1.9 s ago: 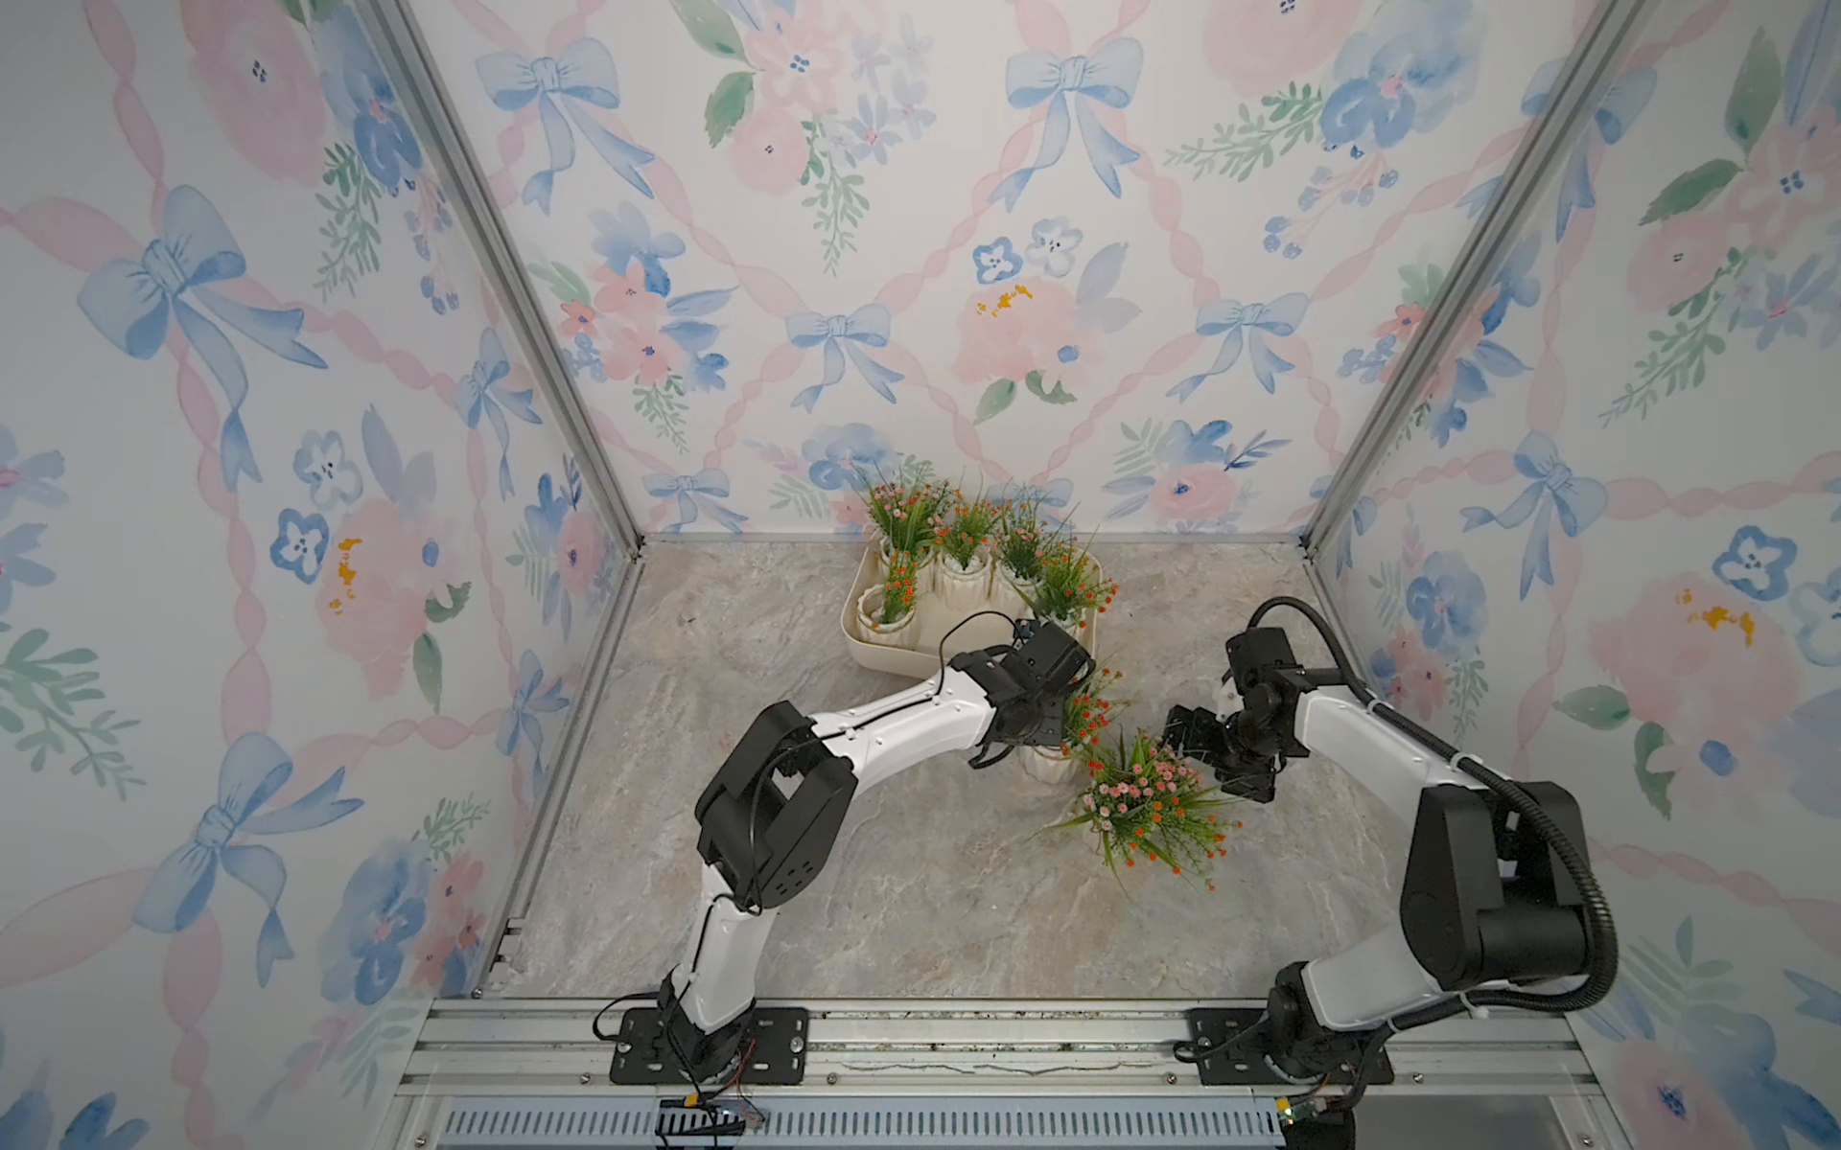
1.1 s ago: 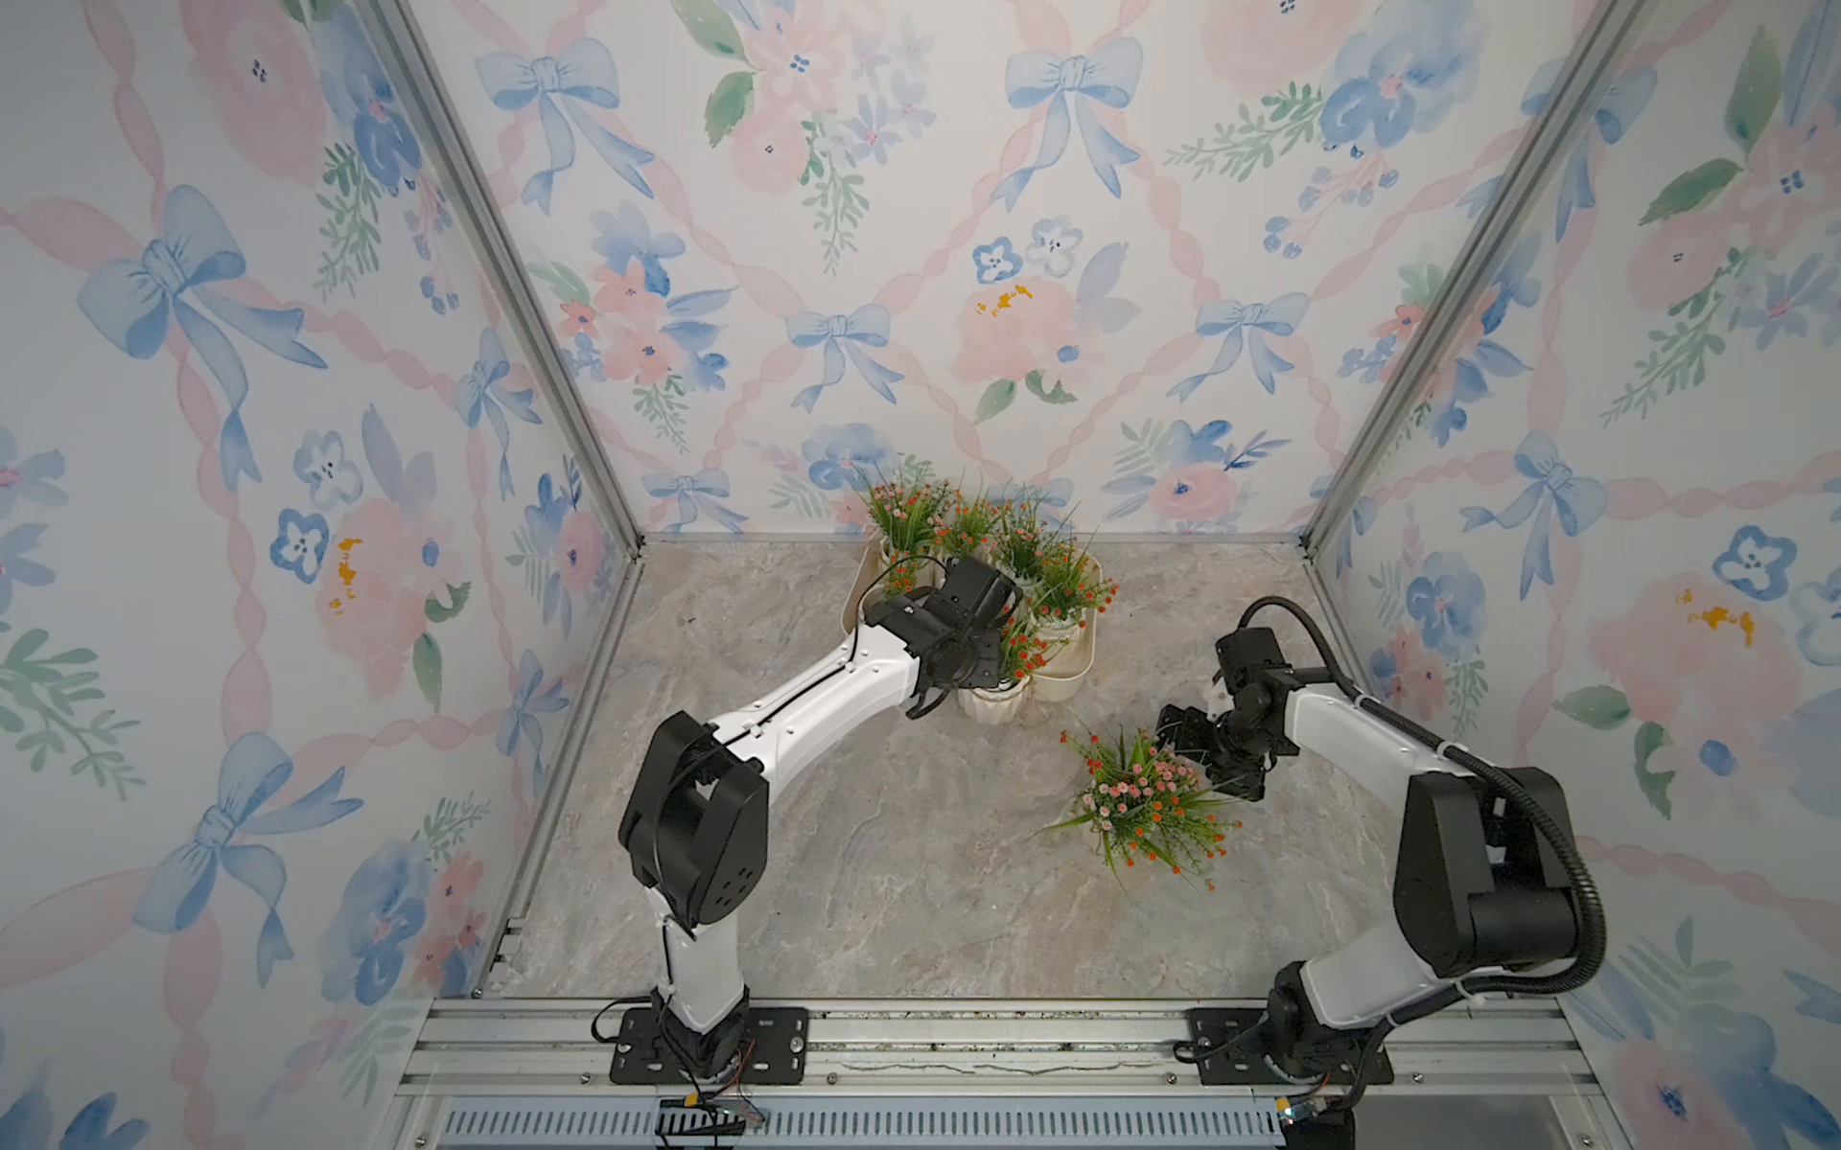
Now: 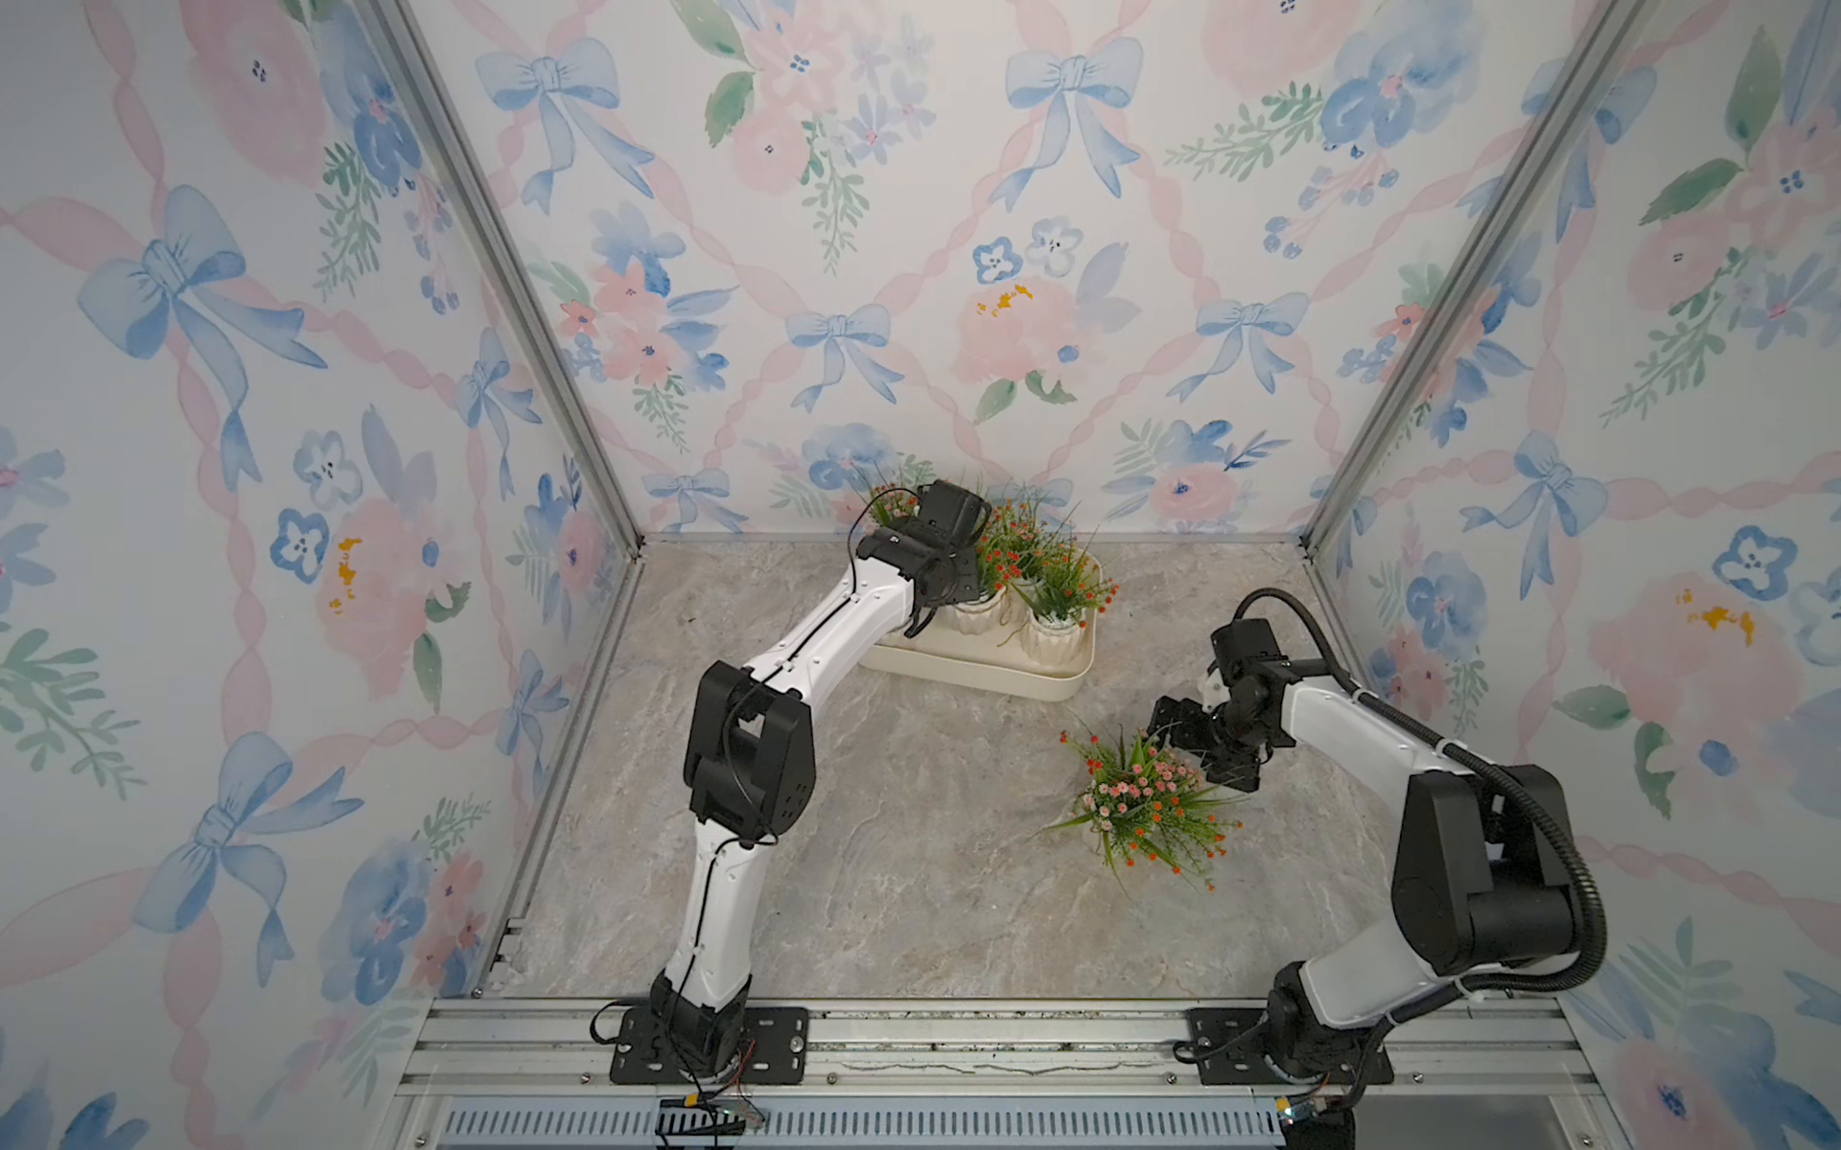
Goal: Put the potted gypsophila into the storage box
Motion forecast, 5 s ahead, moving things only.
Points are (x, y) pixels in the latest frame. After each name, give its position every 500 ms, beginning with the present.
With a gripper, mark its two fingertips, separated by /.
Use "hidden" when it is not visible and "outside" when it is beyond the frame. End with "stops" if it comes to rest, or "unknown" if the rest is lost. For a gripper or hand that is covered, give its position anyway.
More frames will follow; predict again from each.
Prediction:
robot's left gripper: (946, 582)/(949, 582) (932, 590)/(935, 589) (926, 607)/(930, 607) (923, 608)/(932, 607) (909, 593)/(951, 587) (903, 547)/(953, 538) (878, 577)/(933, 570) (872, 607)/(928, 601) (874, 607)/(930, 602) (873, 617)/(928, 611) (863, 621)/(920, 615)
robot's right gripper: (1143, 746)/(1206, 776) (1149, 745)/(1212, 777) (1149, 745)/(1212, 777) (1149, 747)/(1212, 778) (1157, 748)/(1225, 781) (1202, 750)/(1269, 783) (1213, 810)/(1276, 847) (1190, 807)/(1248, 839) (1162, 805)/(1219, 832) (1148, 806)/(1201, 830) (1146, 810)/(1185, 825)

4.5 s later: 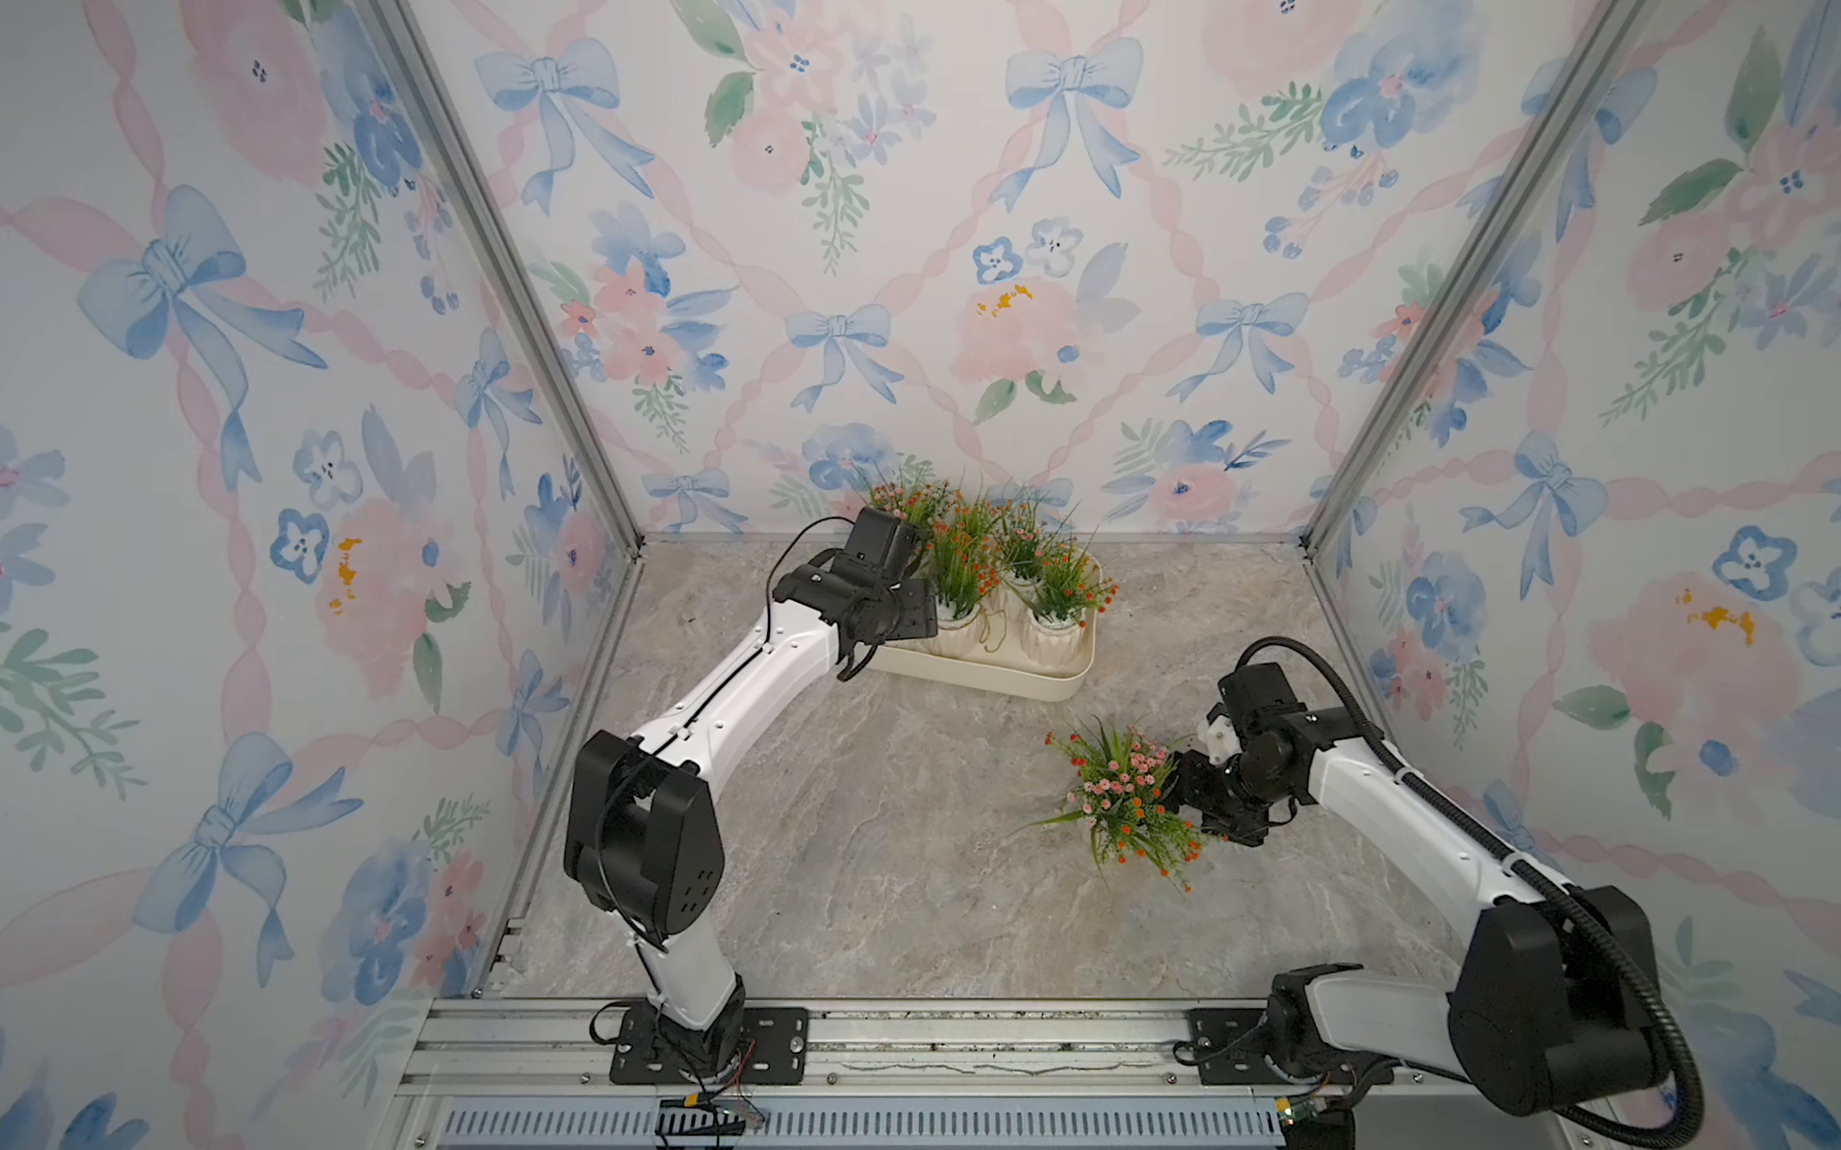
potted gypsophila with pink flowers: (1125, 799) (1122, 798) (1121, 795) (1119, 793) (1119, 793) (1116, 793) (1124, 788) (1127, 776) (1111, 728) (1070, 656) (1047, 634)
robot's left gripper: (873, 617)/(928, 612) (862, 622)/(919, 616) (854, 631)/(911, 625) (849, 634)/(906, 627) (851, 635)/(907, 627) (850, 634)/(906, 627) (850, 634)/(906, 627) (850, 634)/(906, 627) (847, 634)/(903, 626) (836, 634)/(892, 624) (820, 629)/(875, 620)
robot's right gripper: (1147, 807)/(1200, 830) (1145, 809)/(1184, 824) (1140, 801)/(1175, 811) (1140, 801)/(1170, 810) (1140, 802)/(1163, 808) (1143, 802)/(1157, 806) (1153, 803)/(1159, 804) (1160, 793)/(1166, 795) (1140, 743)/(1146, 744) (1090, 664)/(1095, 664) (1051, 617)/(1056, 618)

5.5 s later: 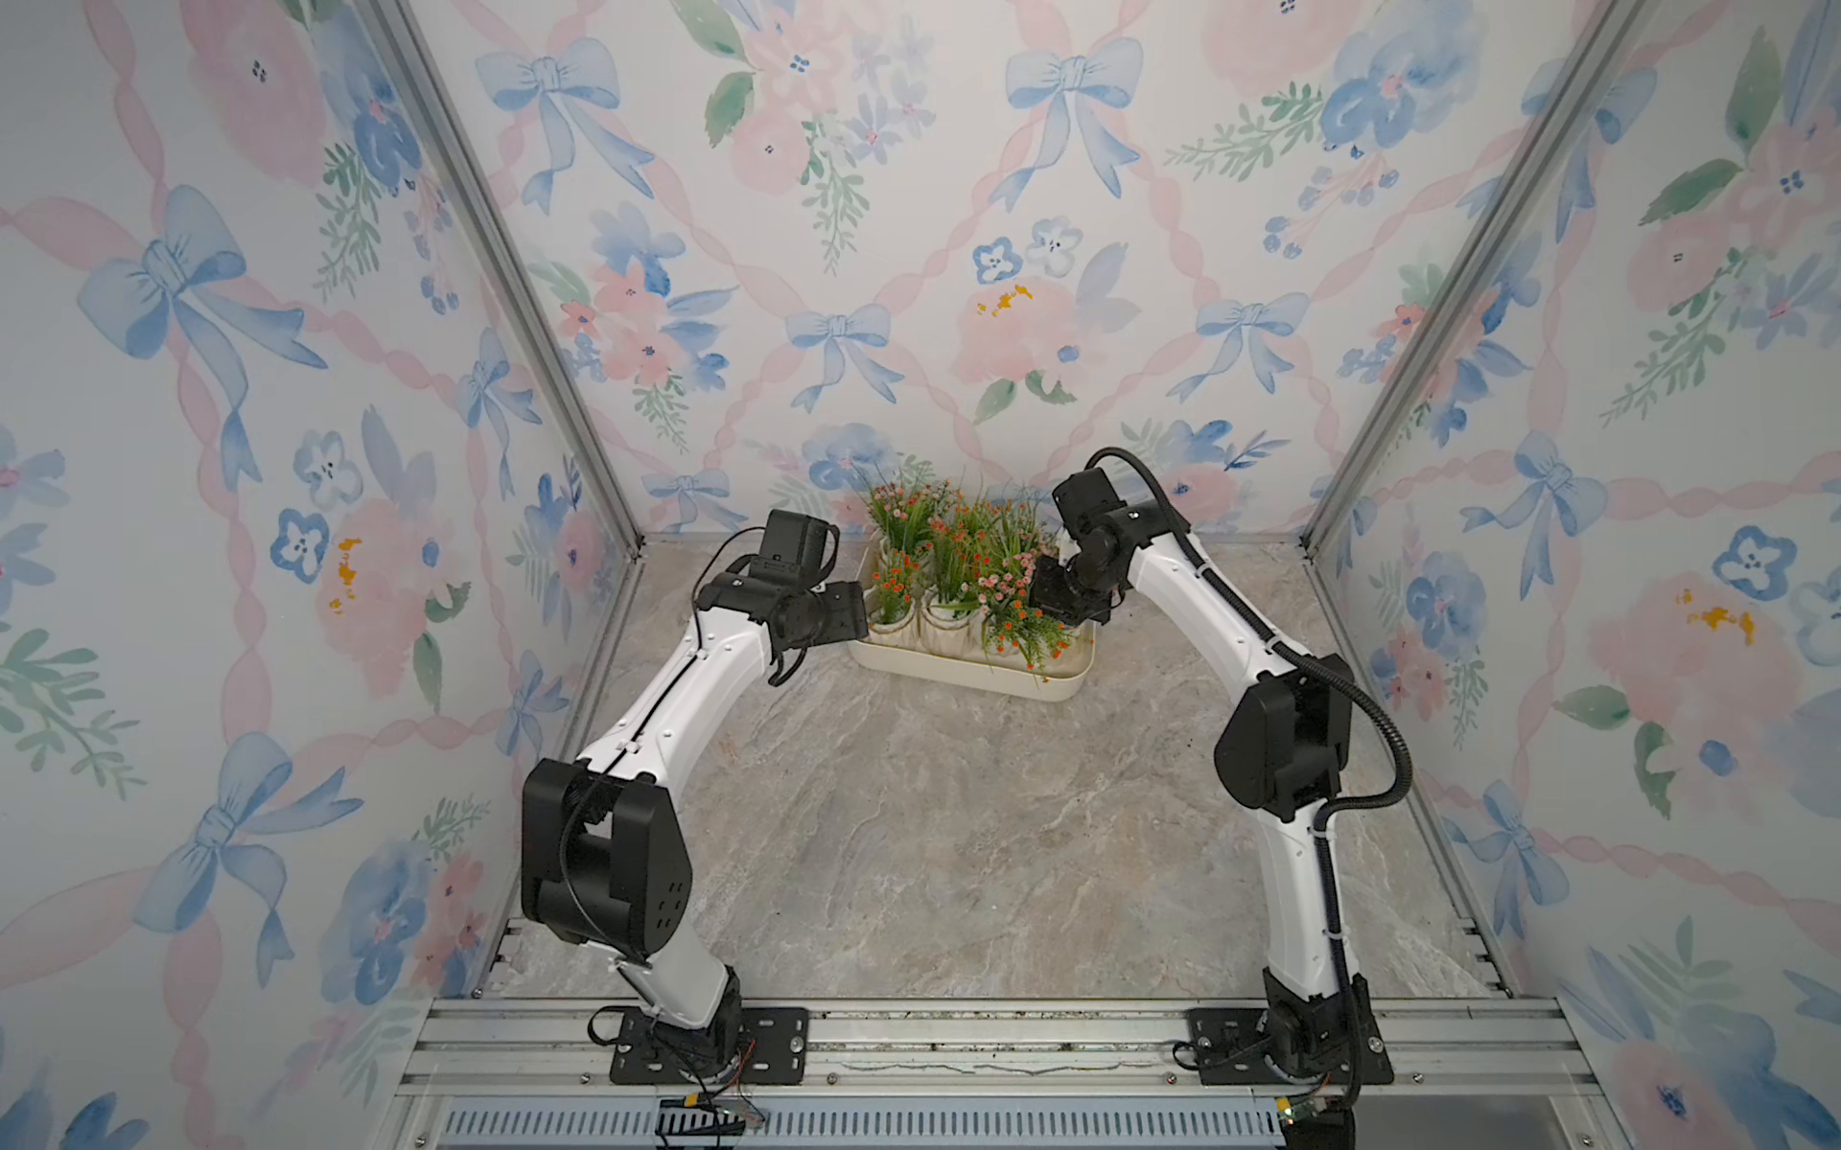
robot's right gripper: (1036, 614)/(1041, 616) (1035, 617)/(1040, 619) (1042, 621)/(1047, 622) (1050, 621)/(1055, 622) (1054, 622)/(1059, 622) (1039, 636)/(1045, 636) (1028, 636)/(1046, 637) (1032, 623)/(1071, 625) (1070, 624)/(1113, 629) (1094, 666)/(1137, 675) (1076, 668)/(1118, 680)

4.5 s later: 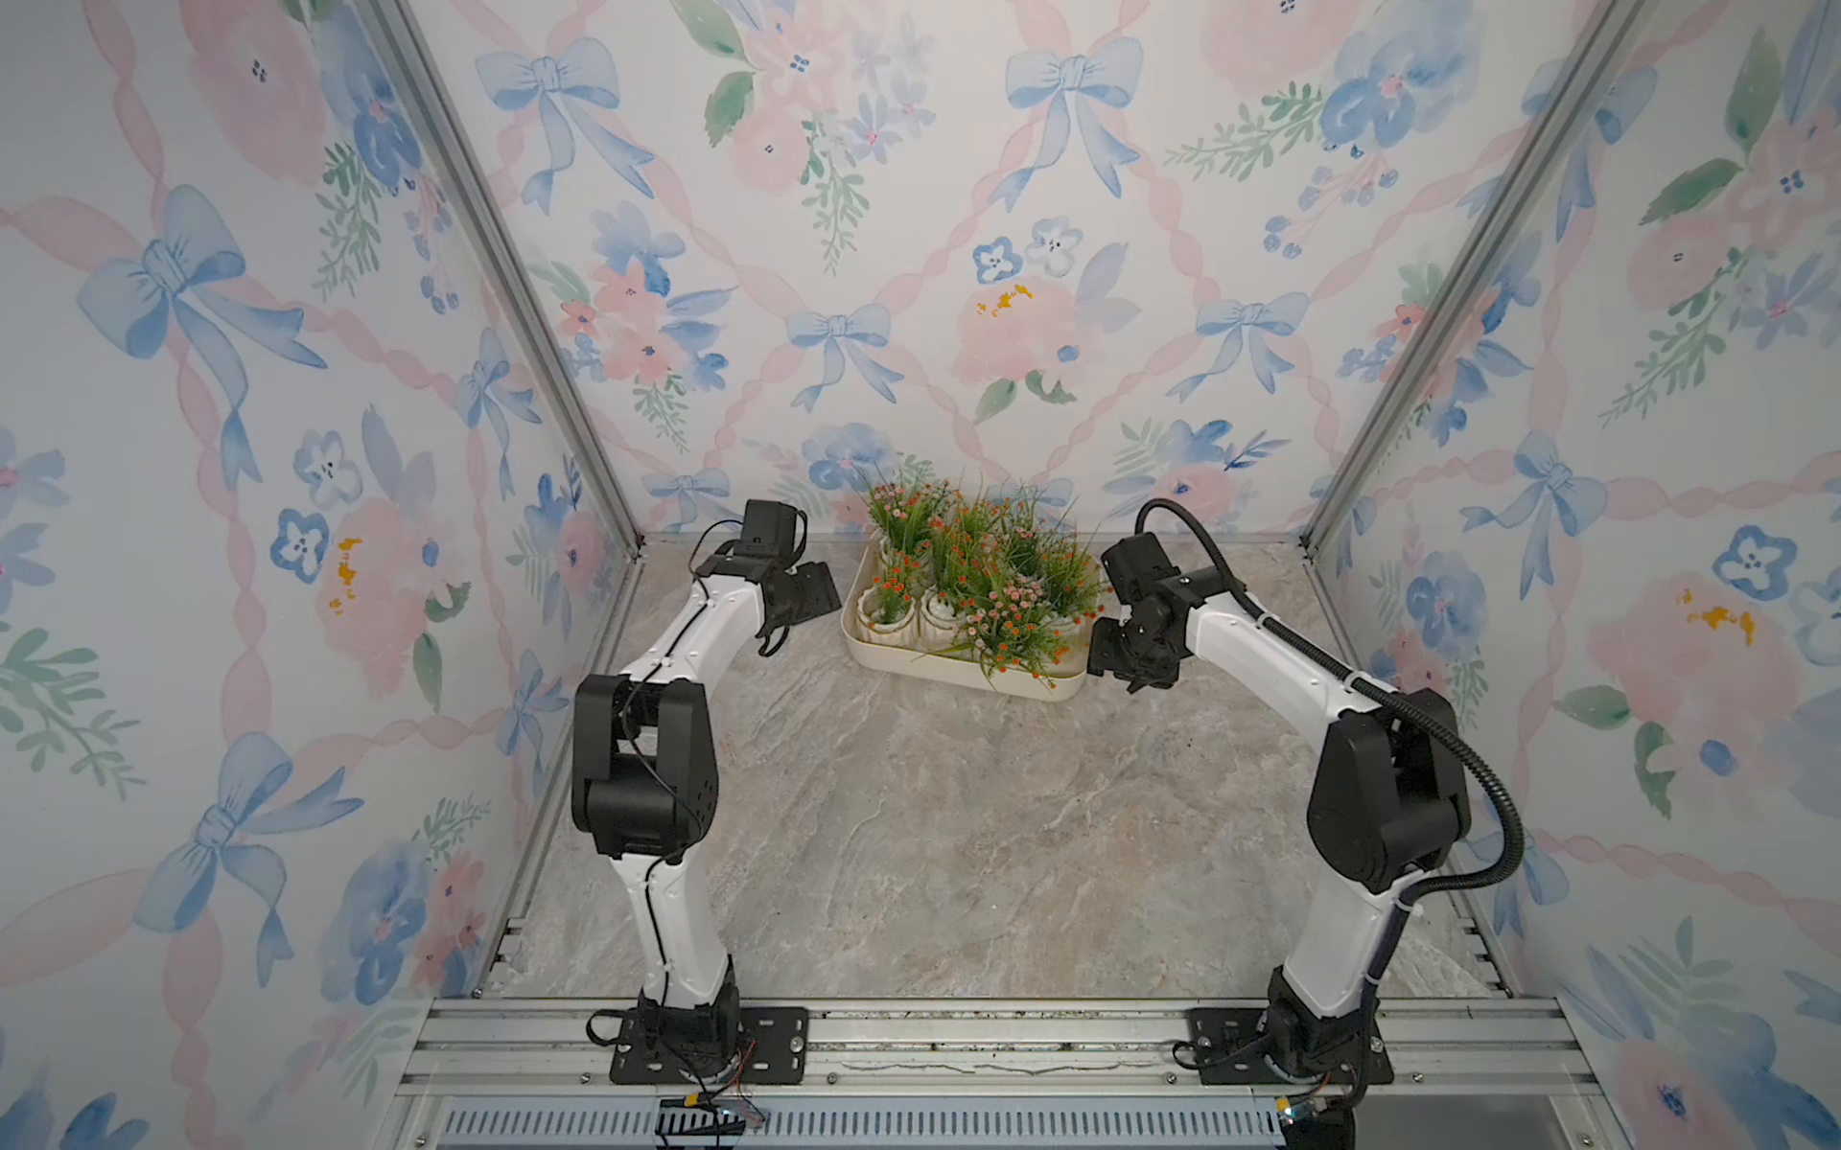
robot's left gripper: (783, 616)/(831, 597) (794, 614)/(838, 594) (800, 615)/(843, 594) (795, 637)/(837, 615) (802, 643)/(845, 622) (822, 672)/(867, 653) (810, 655)/(859, 636) (722, 623)/(795, 597) (701, 646)/(774, 623) (700, 679)/(773, 668) (722, 707)/(793, 703)
robot's right gripper: (1094, 666)/(1136, 674) (1073, 668)/(1116, 680) (1062, 669)/(1105, 680) (1066, 673)/(1109, 683) (1091, 668)/(1133, 678) (1102, 672)/(1144, 681) (1113, 655)/(1157, 663) (1171, 627)/(1244, 643) (1230, 665)/(1312, 686) (1238, 697)/(1319, 711) (1211, 719)/(1286, 724)

